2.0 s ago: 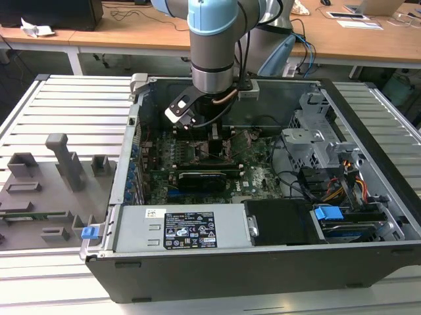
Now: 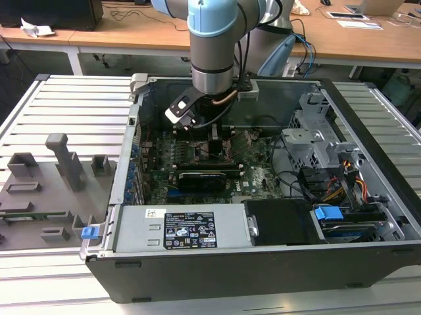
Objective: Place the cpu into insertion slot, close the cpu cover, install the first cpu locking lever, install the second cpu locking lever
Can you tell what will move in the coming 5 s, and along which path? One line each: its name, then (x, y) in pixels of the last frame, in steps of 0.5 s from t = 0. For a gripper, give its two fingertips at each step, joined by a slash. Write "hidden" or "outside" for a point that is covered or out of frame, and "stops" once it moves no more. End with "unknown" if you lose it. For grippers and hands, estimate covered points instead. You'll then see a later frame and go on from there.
gripper: (214, 159)/(212, 146) (214, 159)/(212, 146) (214, 159)/(212, 146) (214, 159)/(212, 146) (214, 160)/(212, 145) (214, 160)/(212, 145) (214, 159)/(212, 144) (214, 157)/(212, 142) (214, 155)/(213, 146) (213, 151)/(213, 149) (213, 148)/(213, 148)

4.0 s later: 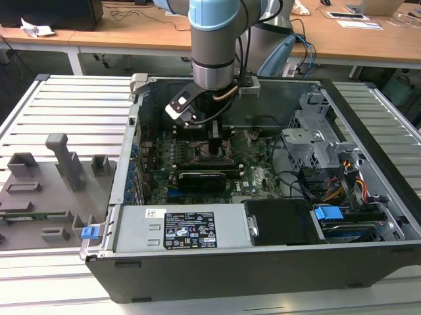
gripper: (214, 155)/(213, 146) (213, 151)/(213, 149) (213, 148)/(213, 148) (213, 147)/(213, 147) (214, 145)/(214, 145) (214, 144)/(214, 144) (214, 144)/(214, 144) stops

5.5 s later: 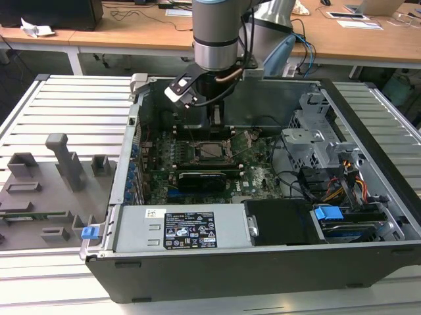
gripper: (214, 139)/(214, 139) (215, 136)/(215, 136) (215, 134)/(215, 134) (215, 133)/(215, 133) (218, 133)/(218, 133) (222, 133)/(222, 133) (225, 133)/(225, 133) (228, 133)/(228, 133) (232, 133)/(232, 133) (237, 134)/(237, 133) (238, 136)/(238, 135)

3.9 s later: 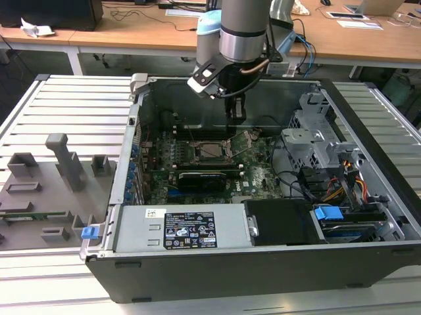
gripper: (231, 133)/(231, 133) (236, 133)/(236, 133) (238, 135)/(238, 135) (240, 137)/(240, 137) (247, 137)/(247, 137) (253, 137)/(253, 137) (257, 137)/(257, 137) (259, 138)/(259, 138) (258, 140)/(258, 140) (256, 140)/(256, 140) (254, 139)/(254, 139)

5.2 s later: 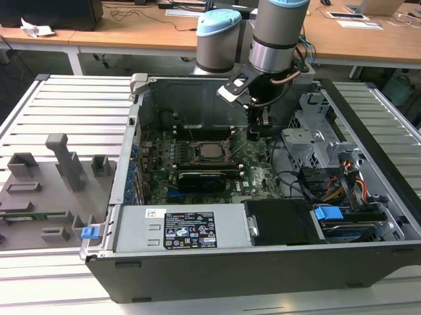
metal CPU cover frame: (236, 142) (235, 141) (233, 140) (232, 140) (230, 139) (229, 139) (228, 139) (227, 138) (226, 138) (225, 138) (221, 142)
gripper: (252, 139)/(252, 139) (248, 139)/(248, 139) (246, 139)/(246, 139) (245, 139)/(245, 139) (243, 139)/(243, 139) (241, 139)/(241, 139) (239, 139)/(239, 139) (238, 139)/(238, 139) (236, 139)/(236, 139) (235, 139)/(235, 139) (233, 139)/(233, 139)

